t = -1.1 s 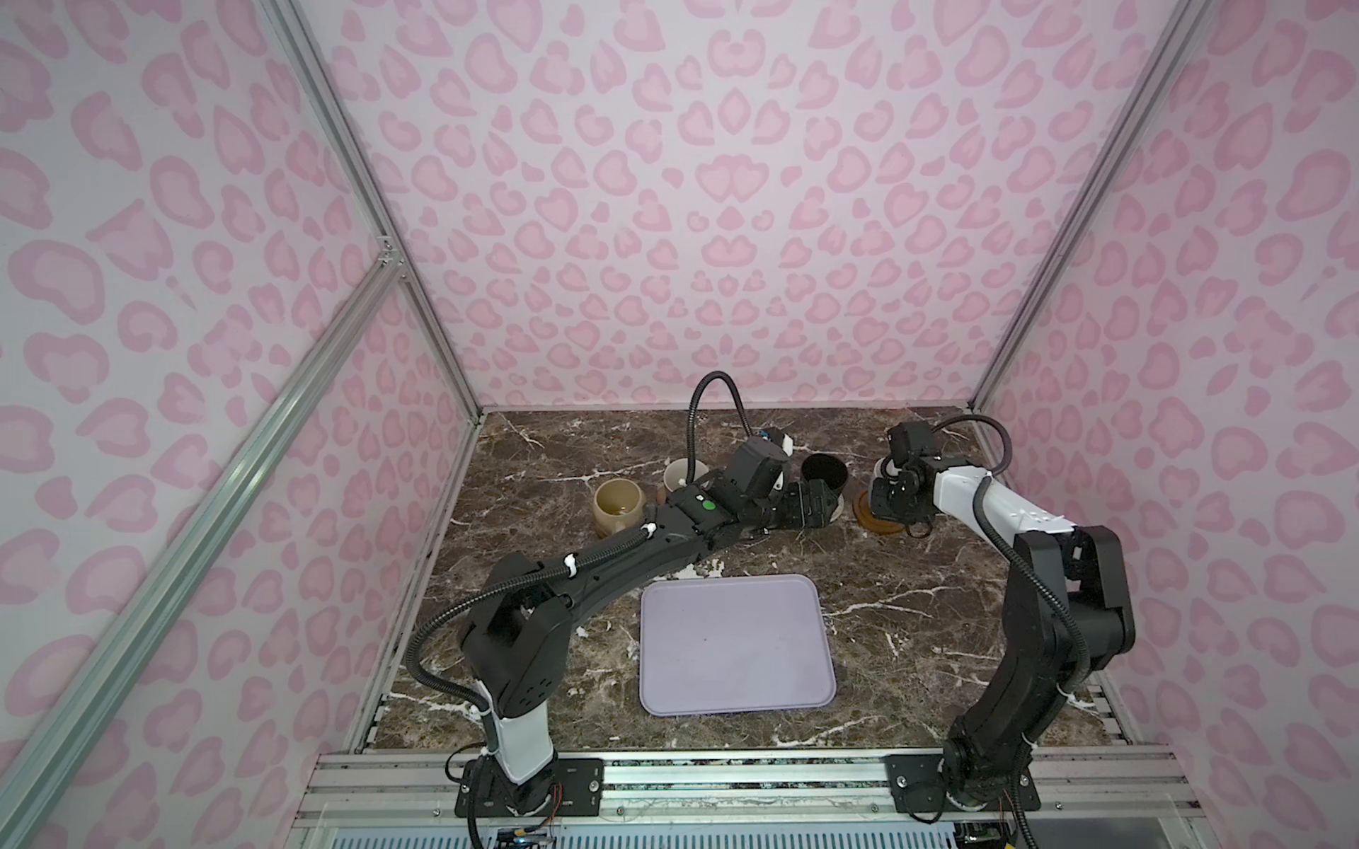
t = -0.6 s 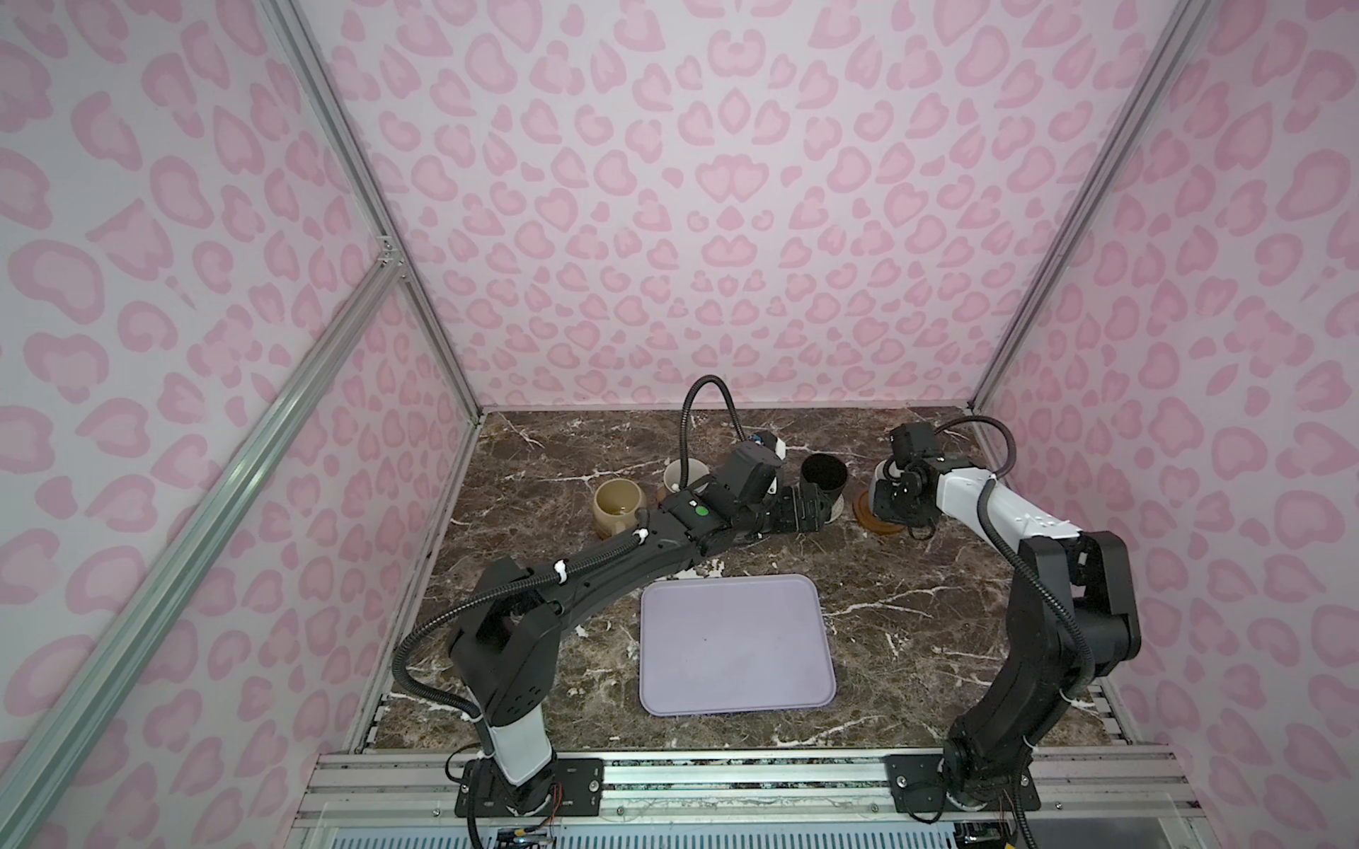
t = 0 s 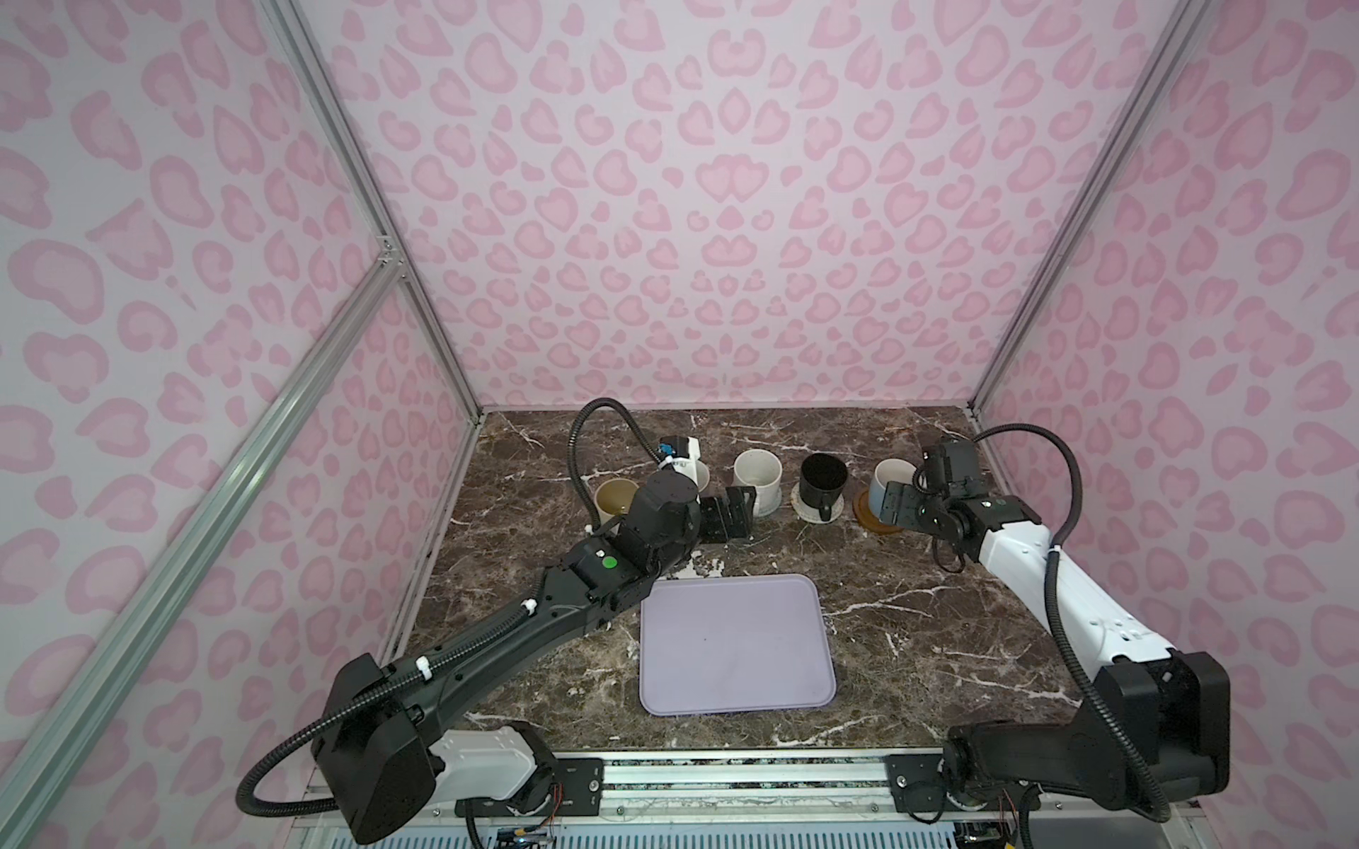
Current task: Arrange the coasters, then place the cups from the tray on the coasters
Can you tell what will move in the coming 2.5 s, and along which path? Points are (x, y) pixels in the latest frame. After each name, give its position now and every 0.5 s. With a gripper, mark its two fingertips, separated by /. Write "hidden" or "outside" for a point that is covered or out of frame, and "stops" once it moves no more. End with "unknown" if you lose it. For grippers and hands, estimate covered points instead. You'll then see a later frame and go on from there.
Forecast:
robot's left gripper: (704, 497)/(756, 493) (534, 536)/(593, 519) (497, 542)/(553, 528) (492, 533)/(545, 516) (513, 527)/(565, 517) (517, 523)/(569, 515)
robot's right gripper: (888, 504)/(945, 517) (897, 537)/(952, 542) (905, 524)/(961, 531) (898, 521)/(952, 528) stops

